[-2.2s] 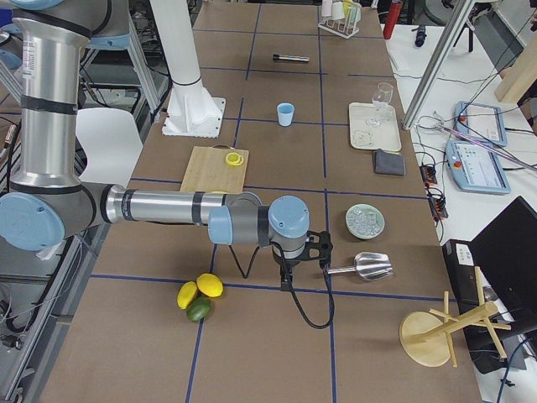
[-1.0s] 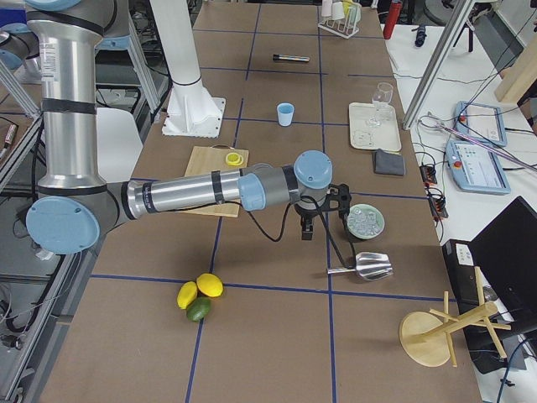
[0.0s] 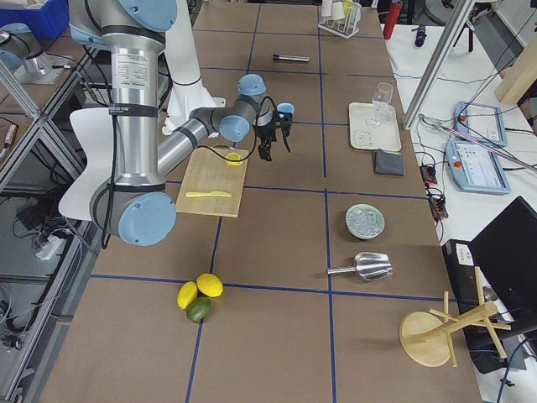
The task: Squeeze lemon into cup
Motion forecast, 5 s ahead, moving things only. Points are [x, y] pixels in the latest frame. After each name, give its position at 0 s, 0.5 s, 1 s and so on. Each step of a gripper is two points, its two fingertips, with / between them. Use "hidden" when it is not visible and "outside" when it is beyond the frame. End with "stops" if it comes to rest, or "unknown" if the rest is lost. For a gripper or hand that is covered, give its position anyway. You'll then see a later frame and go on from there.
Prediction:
robot's right gripper: [274, 143]/[269, 161] [255, 137]/[249, 154] [243, 139]/[239, 155] [239, 145]/[235, 161] [237, 148]/[233, 164] [237, 150]/[233, 166] [237, 151]/[233, 167] stops

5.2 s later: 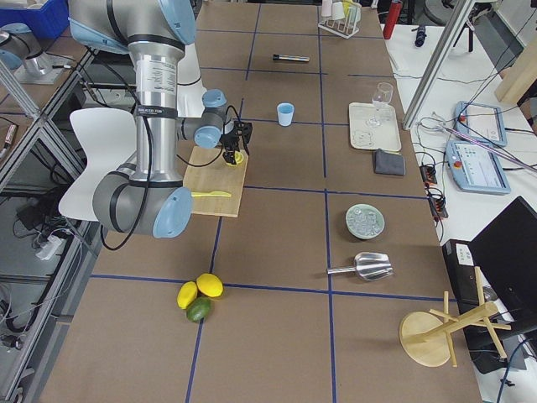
yellow lemon slice: [237, 157] [243, 152] [249, 148] [254, 143] [269, 128] [285, 112] [296, 101] [296, 101] [293, 102] hidden hidden
robot's right gripper: [237, 153]/[234, 164] [239, 151]/[236, 162] [244, 149]/[240, 160] [254, 140]/[249, 151] [265, 114]/[261, 124] [283, 102]/[280, 110] [295, 98]/[292, 106] [294, 99]/[292, 107] [291, 100]/[288, 108] stops

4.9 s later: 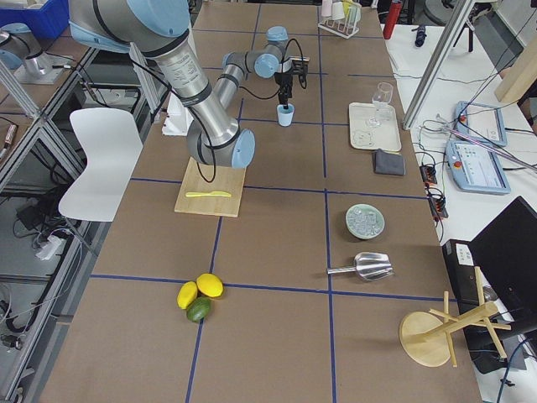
robot's left gripper: outside outside outside [309, 9]/[307, 16] [300, 29]/[297, 36] [297, 43]/[294, 51] [297, 48]/[294, 56] [297, 53]/[294, 61] [296, 53]/[292, 61] [295, 54]/[292, 61] [294, 58]/[293, 61]
robot's right gripper: [289, 99]/[286, 109] [287, 96]/[283, 108] [294, 99]/[292, 114] [309, 116]/[311, 133] [322, 141]/[325, 161] [326, 152]/[329, 175] [327, 153]/[329, 176] [328, 151]/[330, 174] stops

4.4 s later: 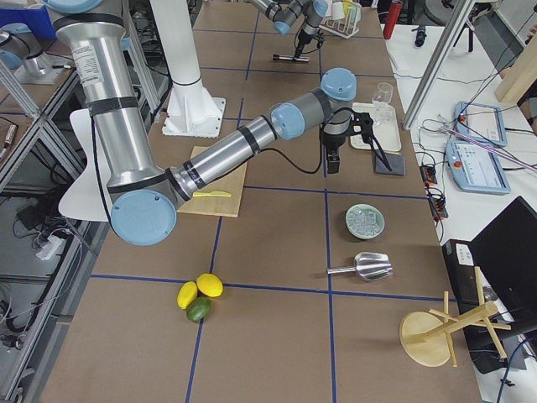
steel muddler with black tip: [291, 58] [292, 56] [295, 54] [306, 42] [318, 30] [328, 19] [320, 23] [318, 28] [317, 33] [312, 43] [302, 57]
robot's left gripper: [295, 54]/[292, 61] [294, 57]/[293, 61] [297, 54]/[296, 56] [312, 37]/[311, 40] [331, 21]/[331, 24] [330, 12]/[328, 15] [324, 21]/[322, 24] [330, 19]/[328, 20] [328, 17]/[325, 18] [316, 29]/[313, 31] [304, 52]/[301, 55]
robot's right gripper: [328, 149]/[331, 172] [328, 148]/[331, 172] [328, 147]/[331, 170] [328, 146]/[331, 169] [326, 146]/[329, 169] [324, 149]/[327, 171] [323, 154]/[326, 177] [320, 163]/[321, 187] [315, 190]/[317, 215] [308, 220]/[312, 248] [304, 233]/[309, 261]

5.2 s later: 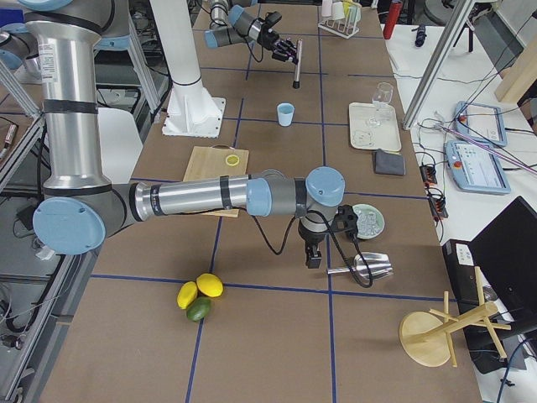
steel muddler with black tip: [298, 64] [294, 74] [291, 84] [290, 89] [289, 93] [288, 97] [287, 98] [286, 99] [286, 93] [290, 82] [297, 71]
robot's left gripper: [301, 59]/[298, 63] [299, 72]/[296, 76] [294, 80]/[291, 83] [293, 85]/[290, 88] [291, 91]/[288, 94] [289, 93]/[286, 96] [289, 95]/[286, 98] [288, 95]/[285, 99] [288, 89]/[285, 92] [292, 75]/[289, 78] [308, 58]/[304, 61]

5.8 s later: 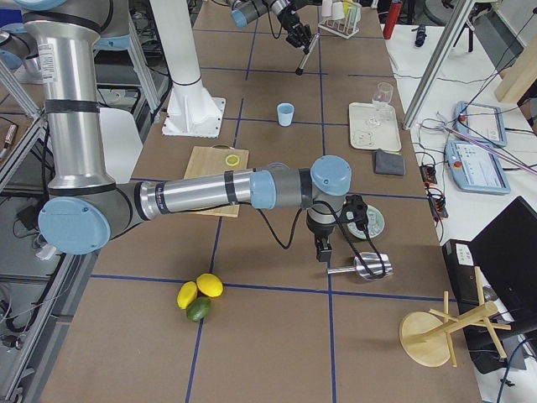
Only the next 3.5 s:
steel muddler with black tip: [307, 55] [301, 46] [294, 38] [291, 38] [290, 44] [288, 48] stops
robot's left gripper: [308, 53]/[305, 55] [302, 48]/[300, 51] [299, 35]/[298, 38] [294, 36]/[294, 39] [294, 43]/[294, 47] [287, 48]/[287, 51] [287, 50]/[287, 53] [291, 51]/[290, 55]

